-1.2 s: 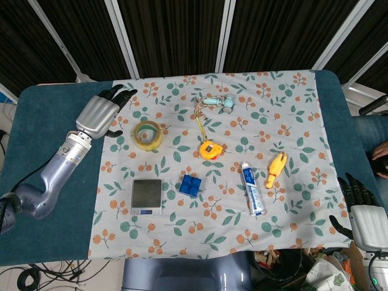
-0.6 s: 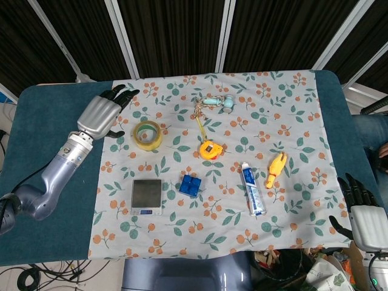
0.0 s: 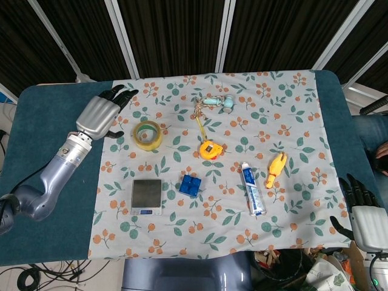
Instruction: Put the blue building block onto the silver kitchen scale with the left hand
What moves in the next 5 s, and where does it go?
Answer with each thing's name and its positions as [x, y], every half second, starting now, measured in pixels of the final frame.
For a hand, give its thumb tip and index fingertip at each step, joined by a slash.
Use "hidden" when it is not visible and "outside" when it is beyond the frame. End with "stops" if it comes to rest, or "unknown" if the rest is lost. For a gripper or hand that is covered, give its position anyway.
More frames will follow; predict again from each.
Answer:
left robot hand: [124, 133]/[138, 91] [114, 161]/[126, 119] [104, 217]/[121, 188] [109, 240]/[125, 213] [111, 239]/[125, 212] [116, 236]/[130, 209] [118, 237]/[134, 212] stops

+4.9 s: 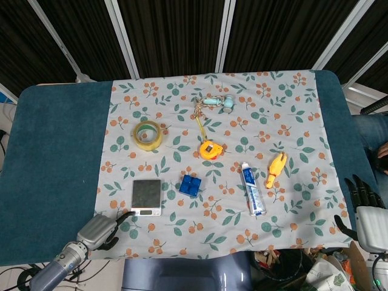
blue building block: [190, 186] [190, 186] [190, 186] [190, 186] [190, 186] [190, 185] [189, 182] [169, 174] [141, 188] [142, 192] [143, 192]
left robot hand: [118, 238]/[135, 213] [118, 229]/[132, 202] [133, 206]/[149, 170] [158, 187]/[177, 150] [178, 193]/[200, 160] [182, 197]/[203, 166] [183, 192]/[201, 169] [160, 185]/[180, 160] [134, 199]/[152, 173] [137, 204]/[154, 176] [139, 206]/[159, 172]

